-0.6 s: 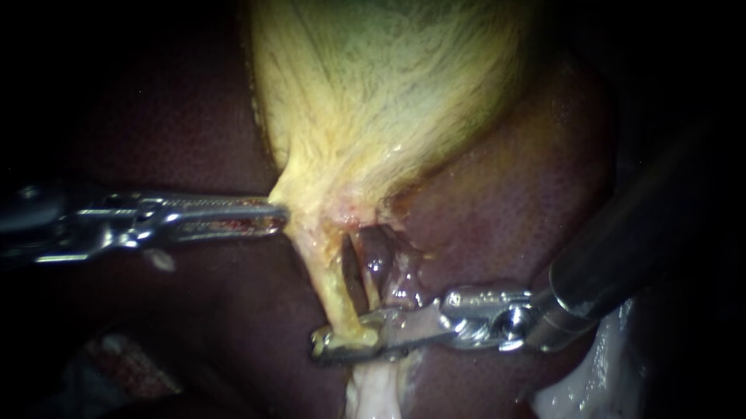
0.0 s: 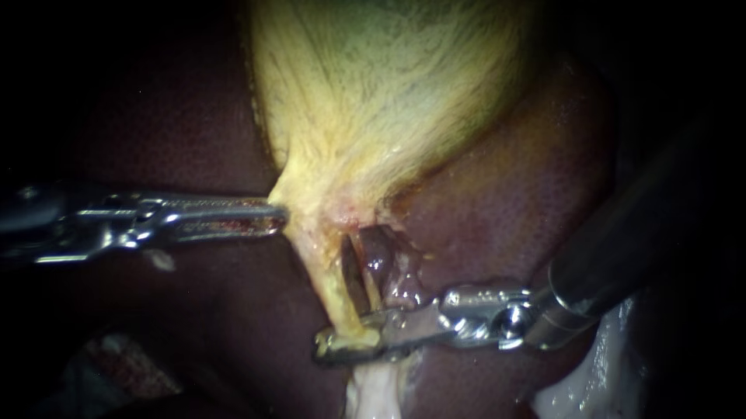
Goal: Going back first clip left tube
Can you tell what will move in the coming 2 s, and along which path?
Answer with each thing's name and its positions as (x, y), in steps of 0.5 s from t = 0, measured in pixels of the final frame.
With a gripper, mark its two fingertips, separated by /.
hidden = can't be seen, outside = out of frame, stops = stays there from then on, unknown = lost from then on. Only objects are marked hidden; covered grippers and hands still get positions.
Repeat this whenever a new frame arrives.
pale plastic clip: (349, 340) (354, 320) stops
right gripper: (318, 336)/(317, 357) (332, 292)/(324, 348) (349, 277)/(348, 344) (408, 261)/(408, 332) (443, 246)/(444, 321)

